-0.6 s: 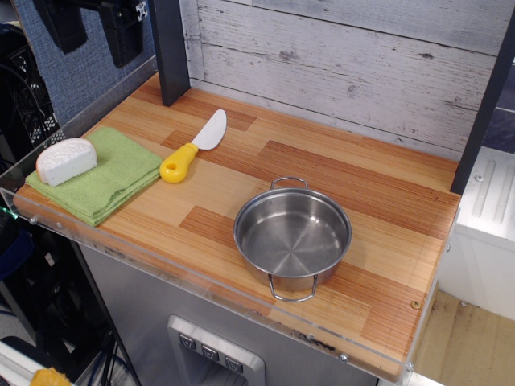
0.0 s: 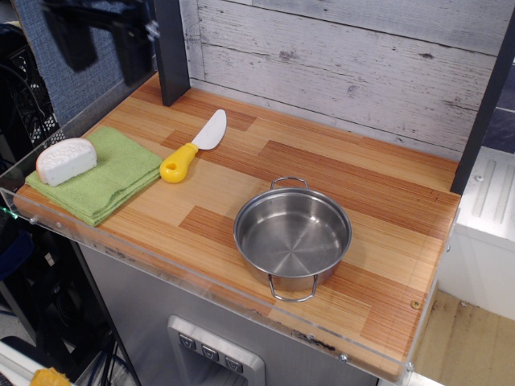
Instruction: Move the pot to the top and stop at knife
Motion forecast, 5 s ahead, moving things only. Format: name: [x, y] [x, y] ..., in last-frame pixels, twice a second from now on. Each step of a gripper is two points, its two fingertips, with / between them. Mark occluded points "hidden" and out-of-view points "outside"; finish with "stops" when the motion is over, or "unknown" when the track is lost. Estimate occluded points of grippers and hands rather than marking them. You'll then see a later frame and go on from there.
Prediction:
steel pot: [292, 240] [292, 240] [292, 240] [294, 240] [297, 240] [302, 242] [321, 217] [304, 180] [263, 139] [250, 145] [263, 147]
black gripper: [82, 67]/[138, 81] [132, 132]/[186, 152] [182, 198]/[233, 223] [199, 218]/[247, 240] [216, 237]/[262, 257] [233, 254]/[267, 268] [256, 206]/[273, 217] [245, 161]/[257, 170] [211, 125]/[220, 130] [199, 138]/[210, 143] [212, 143]/[223, 147]

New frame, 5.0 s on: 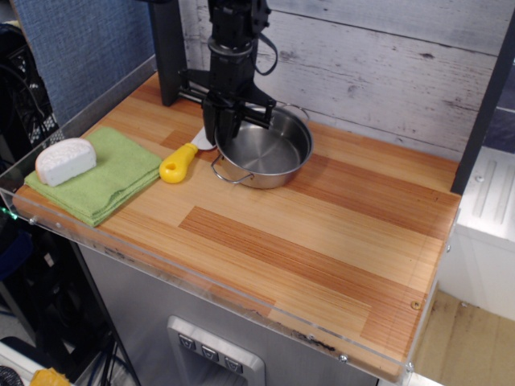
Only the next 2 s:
black gripper: [212, 143]/[223, 147] [193, 118]/[230, 125] [179, 86]/[233, 95] [177, 53]/[230, 64] [185, 59]/[235, 75]

